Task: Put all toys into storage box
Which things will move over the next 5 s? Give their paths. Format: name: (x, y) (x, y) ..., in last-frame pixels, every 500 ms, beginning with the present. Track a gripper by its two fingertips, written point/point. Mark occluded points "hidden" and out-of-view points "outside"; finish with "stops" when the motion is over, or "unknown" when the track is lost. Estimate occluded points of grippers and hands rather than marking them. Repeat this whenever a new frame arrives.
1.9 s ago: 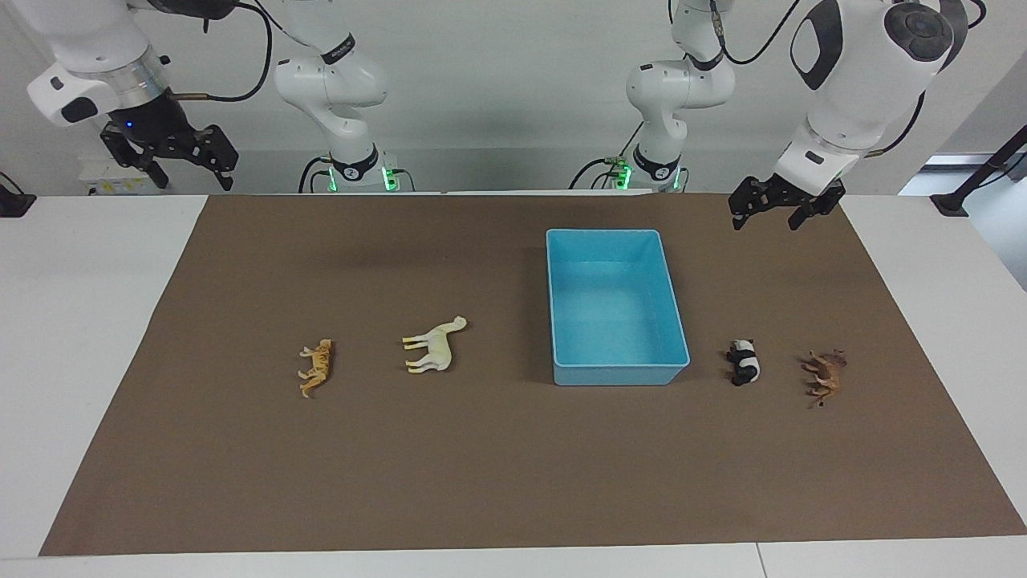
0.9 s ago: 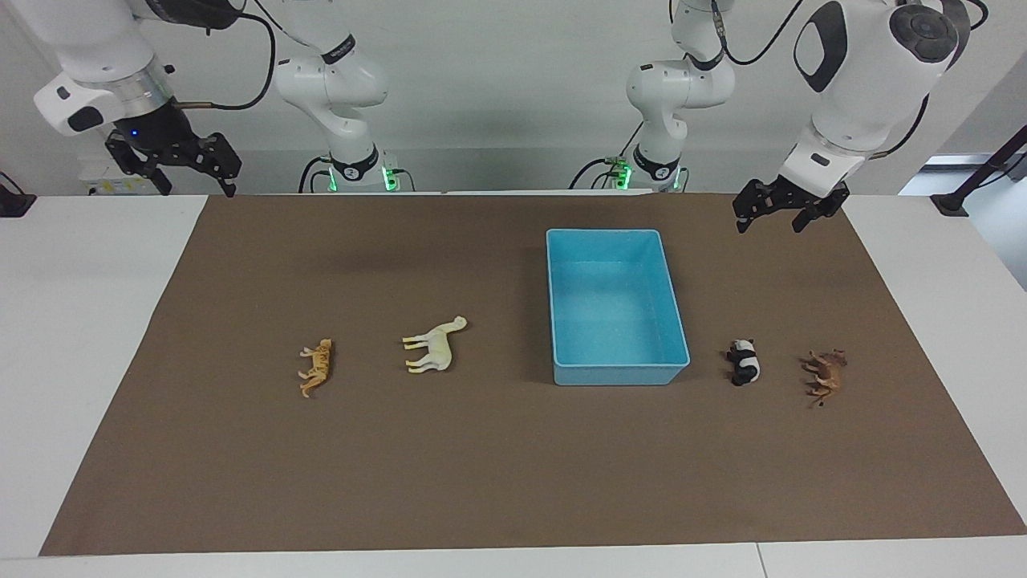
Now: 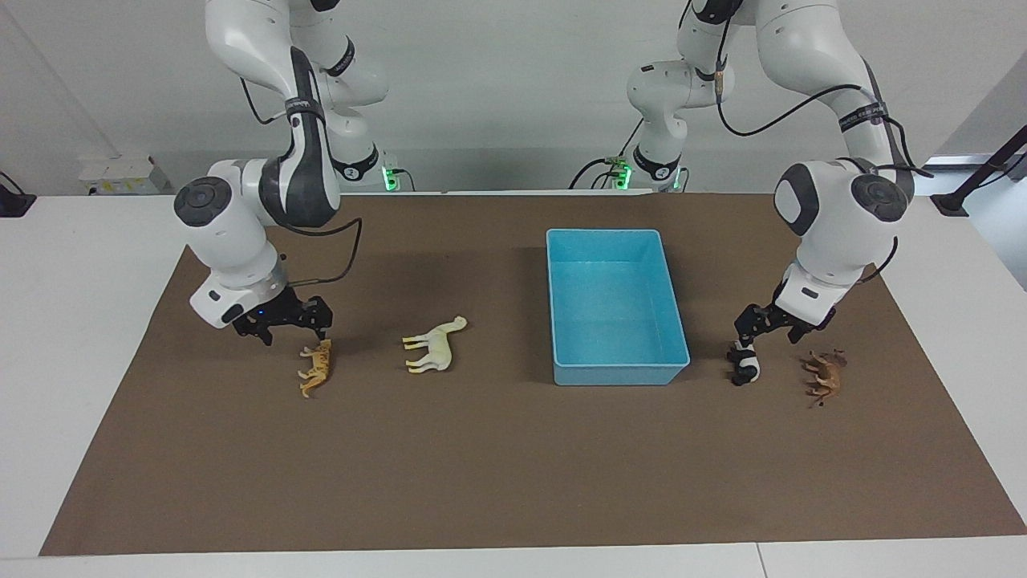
orange toy tiger: (316, 368) (316, 368) (316, 368) (309, 369) (301, 372) (273, 340) (292, 291) (440, 263) (576, 273) (604, 319) (615, 339)
black and white toy panda: (743, 361) (743, 361) (743, 363) (743, 362) (747, 337) (661, 312) (607, 304) stops
robot's left gripper: (748, 343)/(793, 339) (734, 366)/(778, 361) (727, 372)/(767, 367) (733, 371)/(754, 369) (750, 352)/(769, 347) (648, 320)/(666, 311) (632, 311)/(672, 294) (753, 328)/(797, 317) (809, 352)/(855, 343) (820, 381)/(866, 374) (809, 385)/(853, 379)
robot's right gripper: (270, 342)/(319, 338) (285, 367)/(332, 360) (288, 370)/(334, 363) (302, 369)/(327, 366) (304, 372)/(320, 370) (275, 346)/(294, 343) (287, 288)/(307, 285) (465, 232)/(484, 232) (573, 274)/(589, 274) (587, 289)/(616, 291) (504, 285)/(555, 296)

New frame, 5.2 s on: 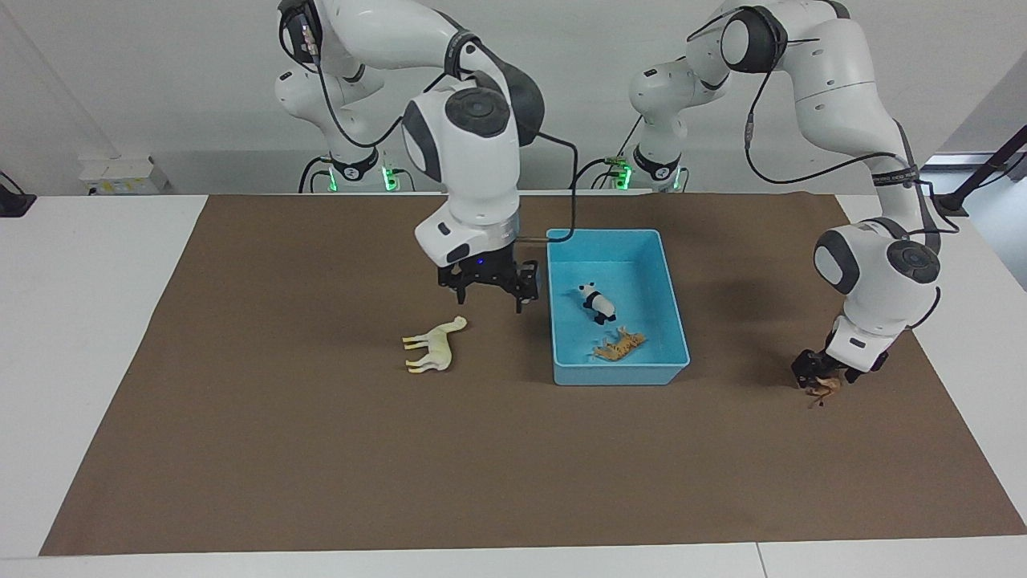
cream toy llama: (435, 345) (435, 345) (435, 345) (435, 347) (435, 349) (434, 341) (455, 291) (551, 249) (589, 279) (609, 320) (613, 336)
brown toy lion: (823, 376) (826, 376) (828, 375) (816, 358) (738, 317) (633, 315) (637, 321) stops
robot's left gripper: (807, 384)/(851, 379) (807, 387)/(848, 383) (823, 388)/(839, 386) (819, 379)/(833, 375) (730, 326)/(742, 319) (634, 308)/(658, 294) (675, 295)/(713, 277) (720, 245)/(767, 238) (737, 246)/(784, 240) stops
robot's right gripper: (465, 301)/(518, 310) (421, 349)/(469, 344) (413, 356)/(458, 350) (415, 365)/(458, 360) (424, 367)/(451, 363) (430, 359)/(452, 356) (434, 294)/(461, 294) (562, 249)/(590, 247) (600, 277)/(626, 275) (586, 268)/(637, 268) (446, 292)/(504, 296)

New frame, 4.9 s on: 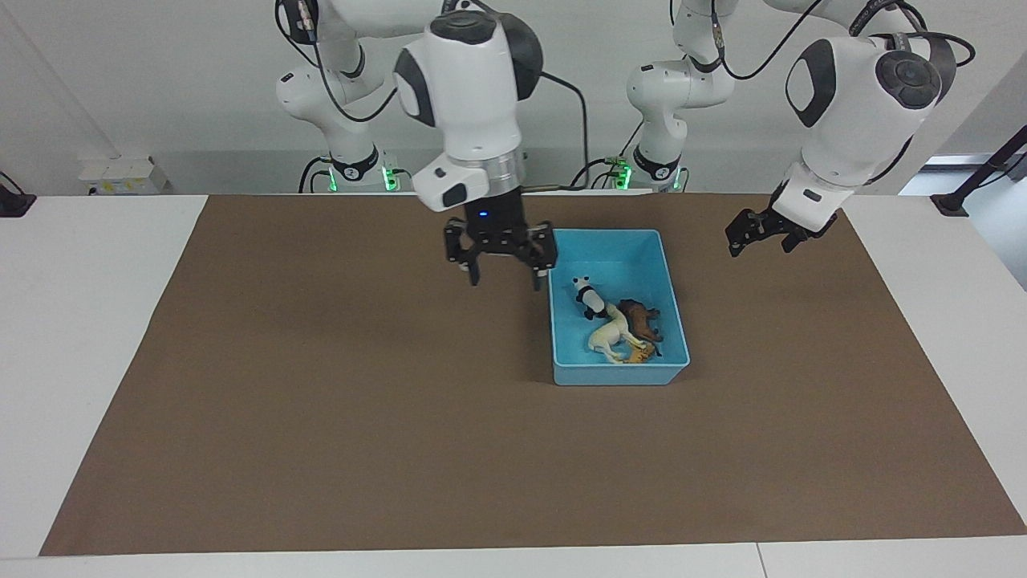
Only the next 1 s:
robot's right gripper: (473, 284)/(531, 289) (273, 327)/(334, 327) (174, 260)/(233, 257)

